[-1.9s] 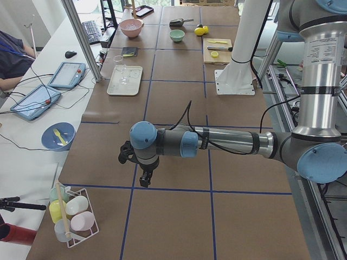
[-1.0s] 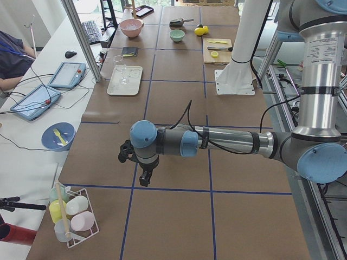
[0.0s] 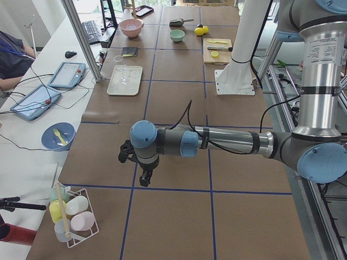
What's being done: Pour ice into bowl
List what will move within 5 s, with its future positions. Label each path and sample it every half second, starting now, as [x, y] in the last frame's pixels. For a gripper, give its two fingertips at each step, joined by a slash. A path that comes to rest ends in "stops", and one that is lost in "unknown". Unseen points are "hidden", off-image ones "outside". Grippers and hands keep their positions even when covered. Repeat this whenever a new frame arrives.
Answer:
green bowl: [177, 36] [177, 36] [177, 36] [177, 36] [177, 36] [176, 38] [174, 41] [172, 44] [171, 59] [170, 71] [170, 78]
robot's right gripper: [175, 7]/[172, 2] [174, 19]/[173, 15] [177, 30]/[176, 25] [178, 33]/[177, 29] [177, 34]/[177, 31] [177, 33]/[177, 33] [175, 33]/[175, 32] [172, 40]/[172, 40] [173, 54]/[173, 54] [170, 73]/[171, 72] [172, 79]/[172, 79]

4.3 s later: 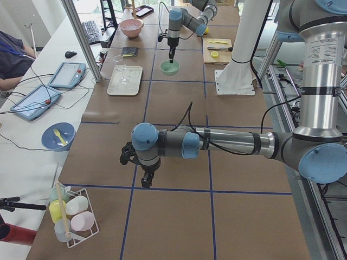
green bowl: [170, 68] [170, 74] [170, 81] [170, 84] stops
robot's left gripper: [150, 184]/[156, 165] [149, 184]/[156, 165] [150, 184]/[157, 166] [150, 185]/[157, 166] [150, 185]/[157, 166] [149, 183]/[156, 165] [148, 181]/[155, 162] [144, 174]/[153, 156] [132, 160]/[144, 144] [122, 139]/[135, 125] [127, 130]/[139, 117]
robot's right gripper: [171, 65]/[171, 65] [172, 78]/[172, 78] [172, 80]/[172, 79] [168, 79]/[169, 75] [157, 63]/[159, 58] [151, 46]/[152, 40] [153, 27]/[151, 21] [158, 15]/[155, 10] [163, 11]/[161, 6] [164, 9]/[162, 4] [169, 9]/[168, 4]

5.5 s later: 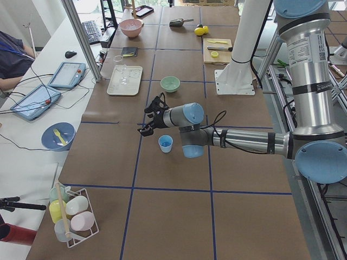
light blue cup: [165, 144] [165, 144] [165, 144] [165, 144] [165, 144] [165, 144] [165, 144] [165, 144] [164, 144] [164, 144] [161, 131]
robot's left gripper: [139, 130]/[148, 117] [152, 136]/[157, 122] [158, 142]/[162, 128] [162, 144]/[165, 131] [165, 147]/[168, 134] [165, 148]/[168, 135] [164, 151]/[167, 138] [163, 151]/[166, 139] [162, 153]/[164, 141] [161, 152]/[162, 141] [158, 146]/[161, 138]

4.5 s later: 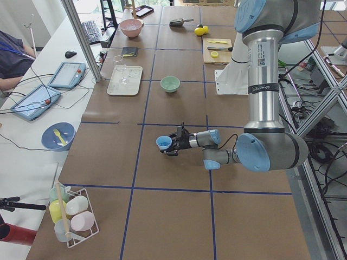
light blue cup: [164, 144] [161, 130] [158, 115] [155, 102] [157, 94] [160, 85] [160, 82] [159, 79] stops
robot's left gripper: [160, 151]/[162, 141] [158, 146]/[160, 138] [150, 124]/[155, 119] [148, 105]/[154, 103] [148, 92]/[154, 93] [153, 84]/[159, 87] [155, 80]/[160, 85] [154, 76]/[158, 84] stops

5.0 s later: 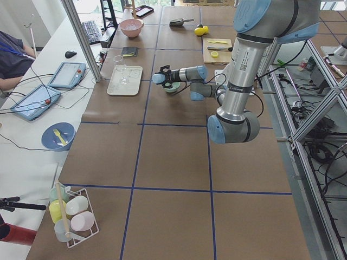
light blue cup: [158, 79] [156, 79] [153, 80] [153, 87] [154, 101] [156, 116] [156, 136] [154, 142] [156, 143] [159, 144] [163, 146]
robot's left gripper: [155, 74]/[156, 84] [153, 71]/[155, 81] [147, 73]/[152, 81] [147, 83]/[153, 84] [148, 101]/[154, 98] [151, 124]/[156, 117] [151, 144]/[155, 135] [149, 149]/[152, 140] [151, 152]/[153, 142] [156, 151]/[158, 142] [159, 153]/[160, 144]

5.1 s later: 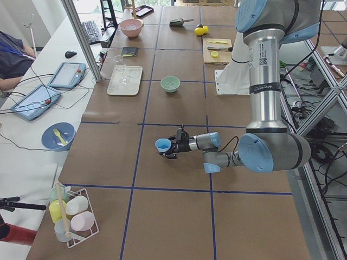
robot's left gripper: [159, 153]/[161, 144] [160, 153]/[162, 143] [161, 152]/[164, 139] [160, 148]/[163, 134] [153, 142]/[157, 129] [140, 138]/[148, 127] [123, 141]/[135, 133] [117, 160]/[128, 147] [129, 175]/[136, 158] [140, 183]/[146, 165] [141, 185]/[147, 166]
robot's right gripper: [176, 3]/outside [176, 3]/outside [175, 3]/outside [175, 3]/outside [175, 3]/outside [174, 3]/outside [173, 2]/outside [172, 2]/outside [170, 3]/outside [170, 11]/[169, 7] [169, 25]/[168, 22]

